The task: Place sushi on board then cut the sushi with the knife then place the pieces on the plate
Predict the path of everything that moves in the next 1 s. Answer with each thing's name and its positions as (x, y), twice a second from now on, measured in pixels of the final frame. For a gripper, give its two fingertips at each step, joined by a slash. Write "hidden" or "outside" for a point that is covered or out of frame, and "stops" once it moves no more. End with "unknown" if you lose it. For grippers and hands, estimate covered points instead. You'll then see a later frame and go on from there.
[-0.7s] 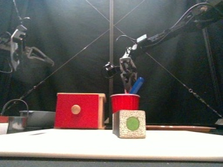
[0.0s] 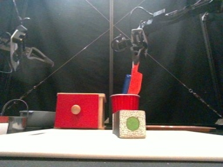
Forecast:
red plastic knife: (134, 82) (129, 60) (115, 44)
blue plastic utensil: (125, 98) (129, 100) (129, 100)
left gripper: (53, 67)/(54, 64) (55, 62)/(56, 59) (60, 54)/(62, 52)
right gripper: (136, 65)/(134, 64) (140, 45)/(138, 44) (137, 32)/(134, 30)

